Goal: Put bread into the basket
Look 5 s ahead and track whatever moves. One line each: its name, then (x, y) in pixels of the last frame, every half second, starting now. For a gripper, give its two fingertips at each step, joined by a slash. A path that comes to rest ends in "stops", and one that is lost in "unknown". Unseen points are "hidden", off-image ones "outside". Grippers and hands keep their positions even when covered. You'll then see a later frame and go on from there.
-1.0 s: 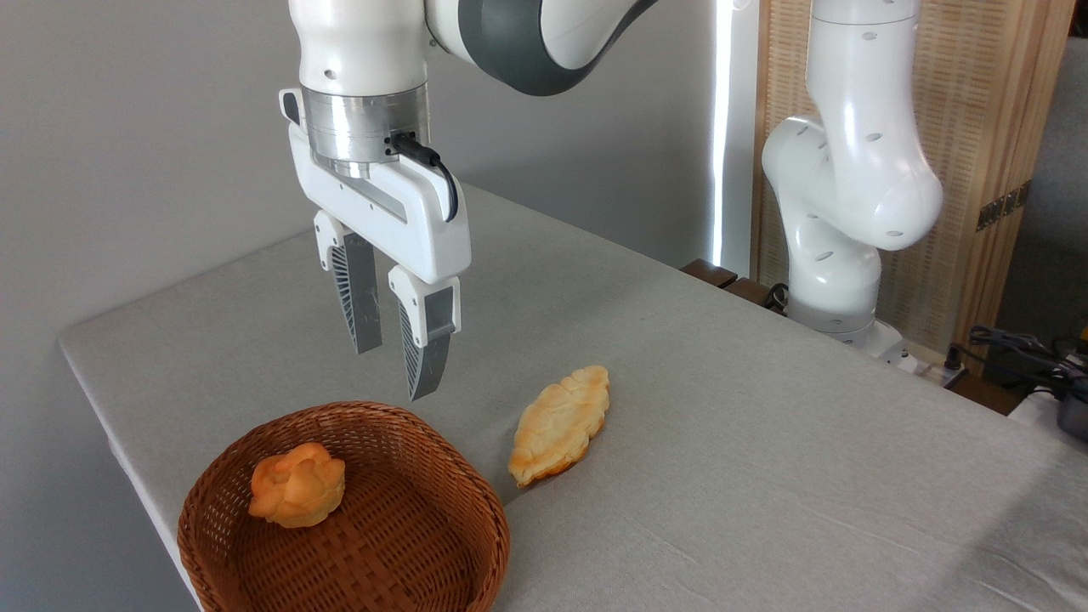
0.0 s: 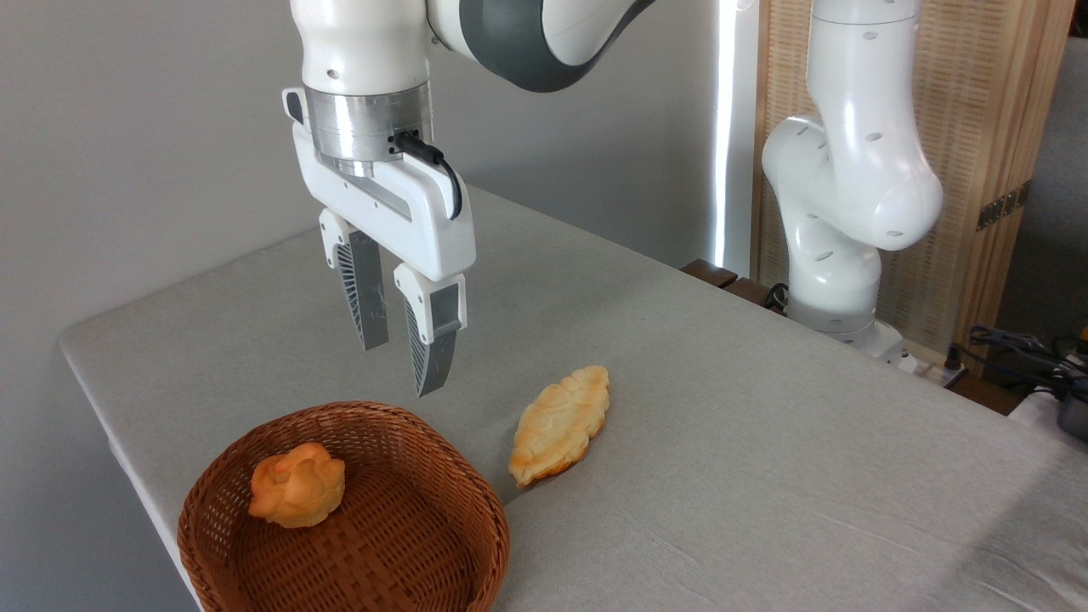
white gripper with gray fingers: (376, 347)/(430, 393) (376, 345)/(430, 393) (379, 345)/(433, 391) (381, 345)/(435, 391) (393, 342)/(449, 388) (431, 342)/(488, 386) (501, 371)/(563, 411) (525, 405)/(590, 440) (529, 413)/(590, 445) stops

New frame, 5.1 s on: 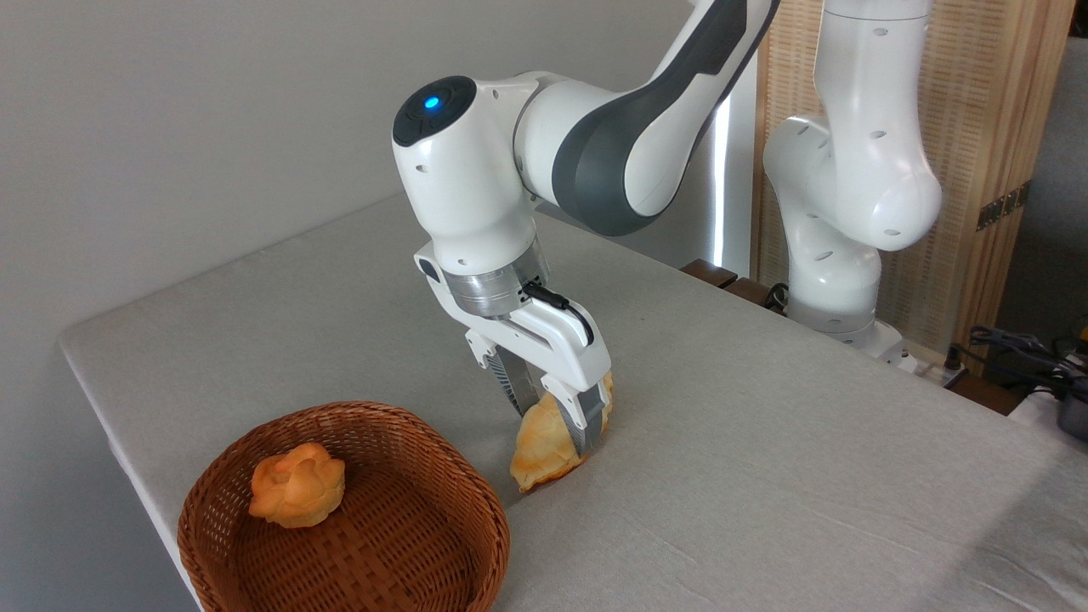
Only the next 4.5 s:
long braided bread loaf: (561, 430) (560, 423) (498, 406) (400, 389) (335, 440) (337, 454) (345, 535) stops
white gripper with gray fingers: (532, 418)/(590, 454) (534, 409)/(576, 435) (478, 393)/(515, 418) (384, 376)/(418, 403) (320, 425)/(355, 457) (315, 427)/(365, 481) (286, 413)/(347, 464) (334, 358)/(395, 406) (387, 335)/(446, 375) (406, 337)/(464, 374)

